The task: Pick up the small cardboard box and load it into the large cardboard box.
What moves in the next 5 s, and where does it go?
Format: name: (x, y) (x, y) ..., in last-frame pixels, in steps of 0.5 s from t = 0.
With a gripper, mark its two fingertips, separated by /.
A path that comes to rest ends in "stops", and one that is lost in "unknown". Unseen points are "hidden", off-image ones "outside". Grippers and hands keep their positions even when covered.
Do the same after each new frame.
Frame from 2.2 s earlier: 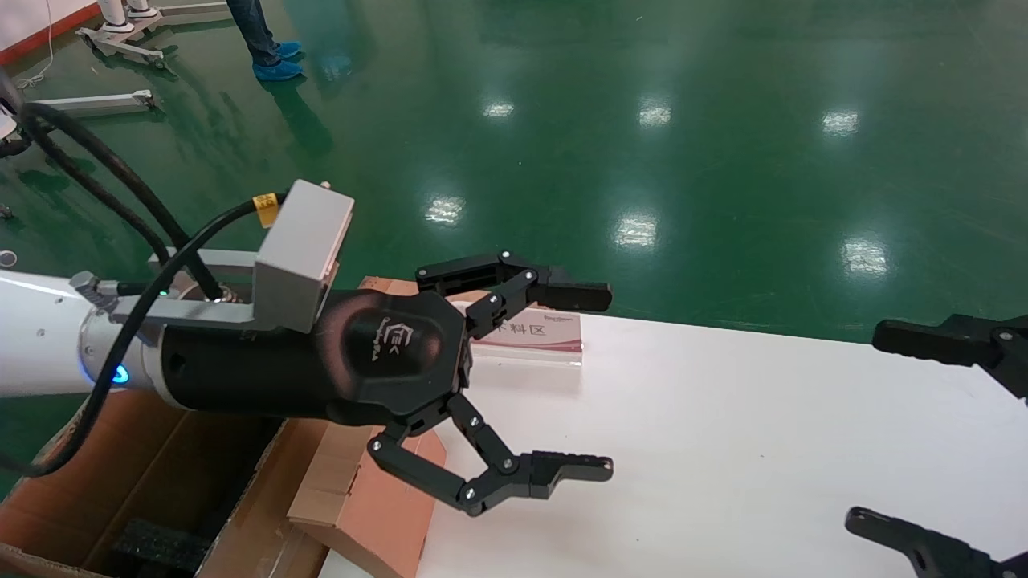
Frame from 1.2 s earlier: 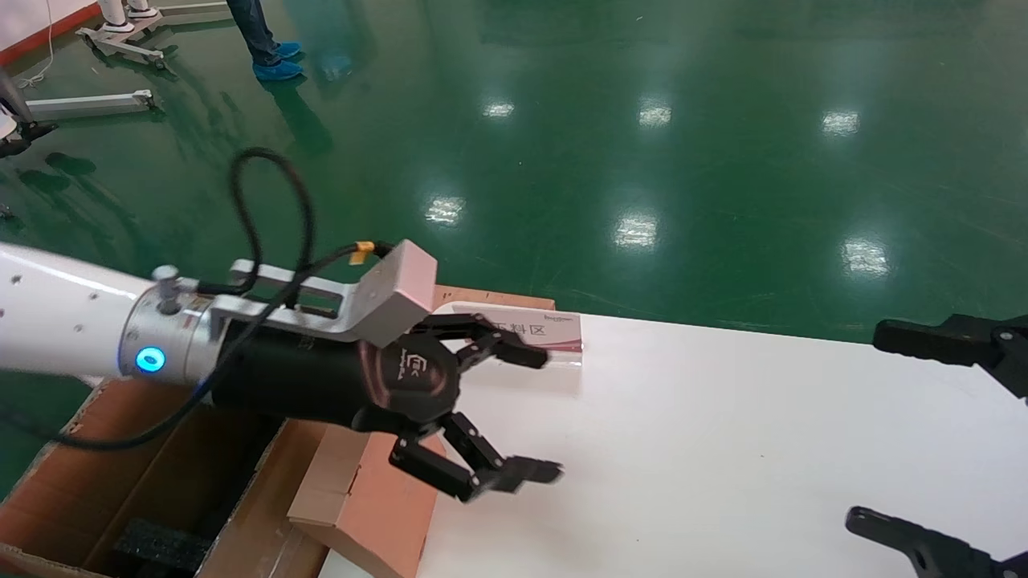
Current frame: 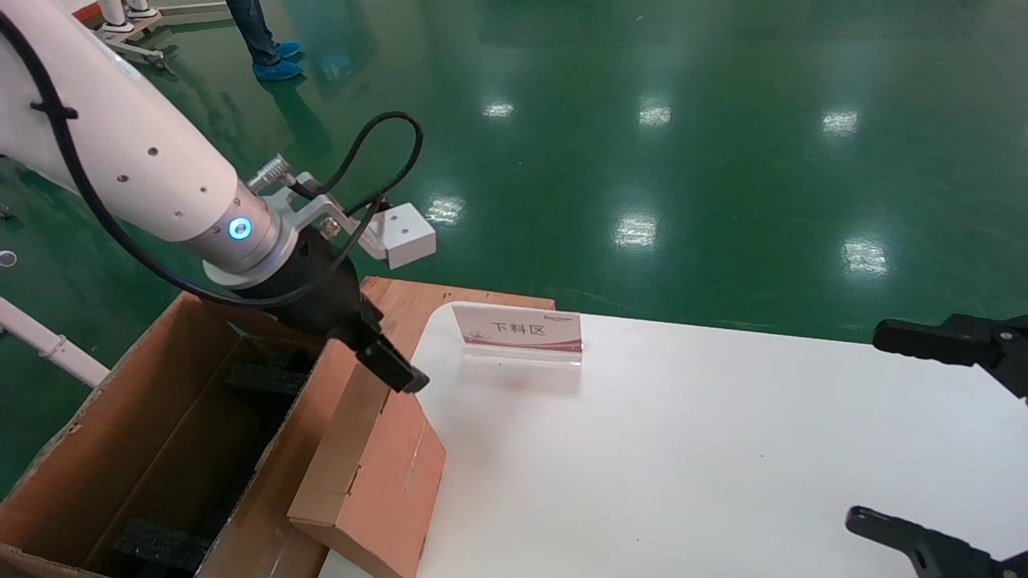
small cardboard box: (368, 470) (368, 470) (368, 470) (368, 470) (368, 470) (367, 470) (365, 467) (349, 421) (312, 308) (276, 194) (215, 210)
robot's left gripper: (427, 389)/(399, 334) (405, 415)/(372, 363) (392, 440)/(357, 389) (385, 463)/(351, 411) (380, 475)/(346, 422) (380, 473)/(348, 423) (378, 467)/(354, 431) (377, 455)/(367, 439) (390, 367)/(386, 362) (320, 211)/(316, 208) (207, 218)/(203, 215)
robot's right gripper: (857, 527)/(875, 333) (857, 527)/(875, 333) (857, 527)/(875, 333) (857, 527)/(875, 333) (857, 526)/(876, 332) (853, 519)/(871, 335) (834, 484)/(849, 353) (821, 438)/(828, 385) (821, 416)/(822, 404) stops

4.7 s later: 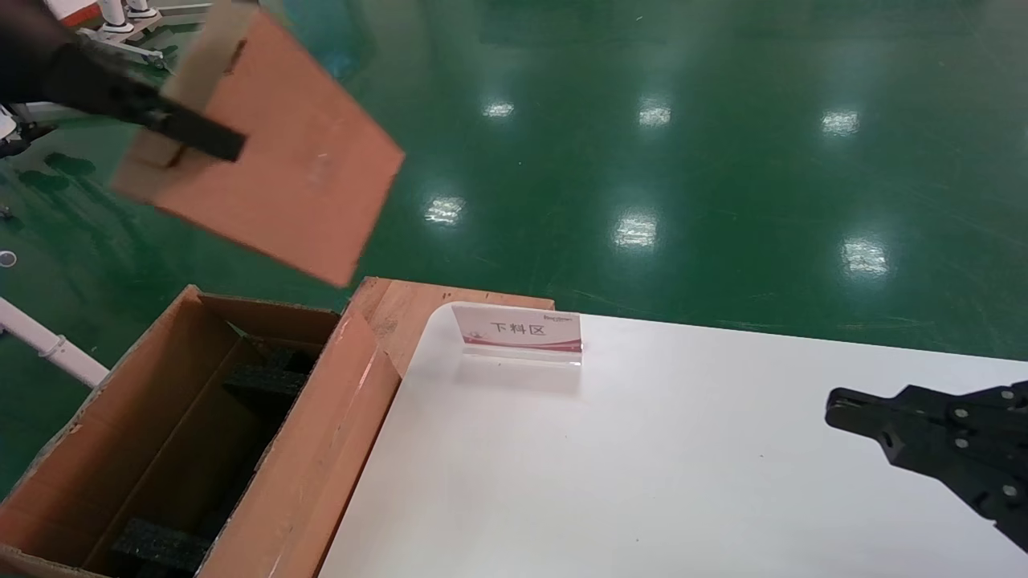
small cardboard box: (259, 141) (177, 270) (122, 367) (100, 406) (77, 422) (93, 411) (108, 404) (122, 396) (122, 413) (110, 429) (102, 432)
robot's left gripper: (260, 179)/(256, 176) (179, 279)/(175, 276) (140, 353)/(136, 350) (118, 392)/(114, 390) (102, 406)/(98, 403) (117, 399)/(114, 397) (134, 386)/(130, 384) (136, 386)/(132, 384) (133, 410)/(130, 408) (113, 425)/(110, 423) (107, 427)/(99, 423)
robot's right gripper: (821, 415)/(822, 405) (821, 420)/(823, 400) (823, 451)/(833, 375) (842, 500)/(858, 345) (856, 524)/(874, 334) stops

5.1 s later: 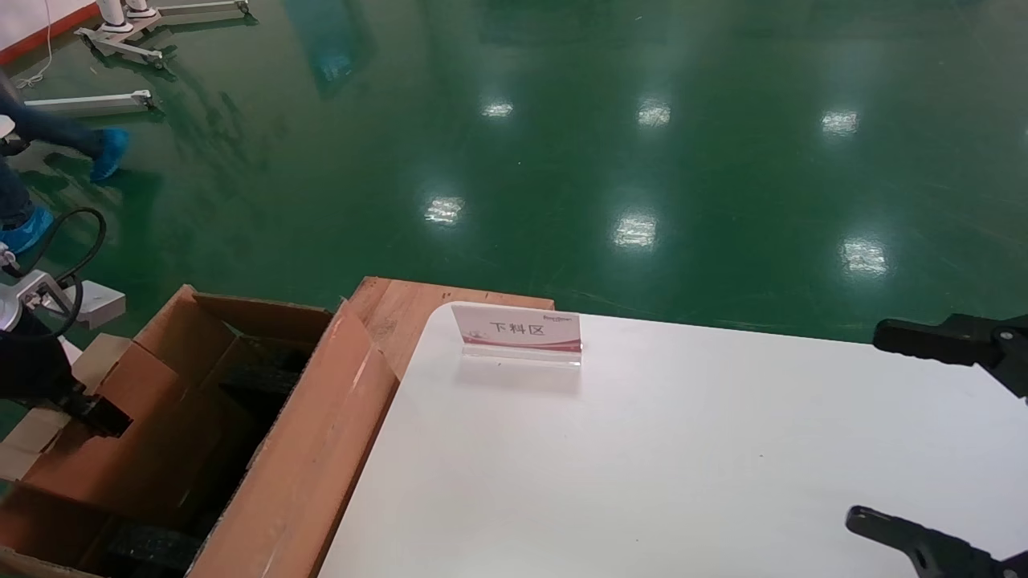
small cardboard box: (104, 432) (191, 466) (223, 483) stops
robot's left gripper: (109, 428)/(98, 422) (122, 431)/(90, 415) (177, 401)/(132, 375) (289, 320)/(251, 285) (324, 300)/(287, 263) (399, 324)/(370, 279) (508, 373)/(491, 310) (591, 425)/(584, 334) (617, 463)/(619, 332) (594, 474)/(598, 322) (599, 474)/(603, 324)

